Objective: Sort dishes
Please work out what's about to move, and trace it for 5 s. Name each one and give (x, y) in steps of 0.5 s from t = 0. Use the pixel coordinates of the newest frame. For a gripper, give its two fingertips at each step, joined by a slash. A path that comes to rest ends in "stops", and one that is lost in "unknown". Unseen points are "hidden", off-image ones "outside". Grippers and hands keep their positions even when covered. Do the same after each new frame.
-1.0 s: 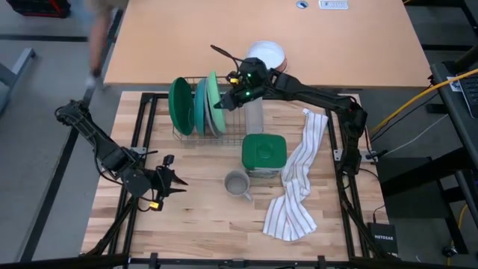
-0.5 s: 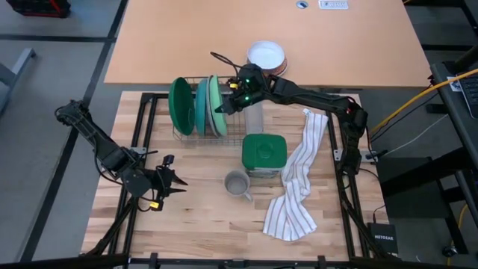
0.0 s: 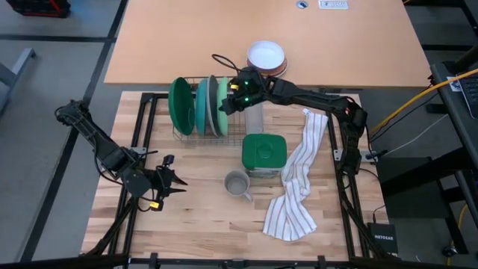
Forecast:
robot's left gripper: (187, 185)/(186, 190) (187, 185)/(186, 190) (187, 185)/(186, 190) (187, 185)/(186, 190) (180, 160)/(180, 165) (161, 131)/(162, 135) (176, 148)/(177, 152) (173, 128)/(175, 132) (173, 124)/(176, 127) (173, 122)/(175, 126) (178, 130)/(180, 134)
robot's right gripper: (219, 109)/(220, 109) (219, 107)/(223, 105) (223, 110)/(227, 111) (231, 109)/(235, 110) (236, 103)/(239, 103) (259, 91)/(260, 88) (280, 126)/(279, 120) (281, 156)/(279, 150) (283, 162)/(280, 156) (296, 161)/(294, 155) (298, 157)/(297, 150)

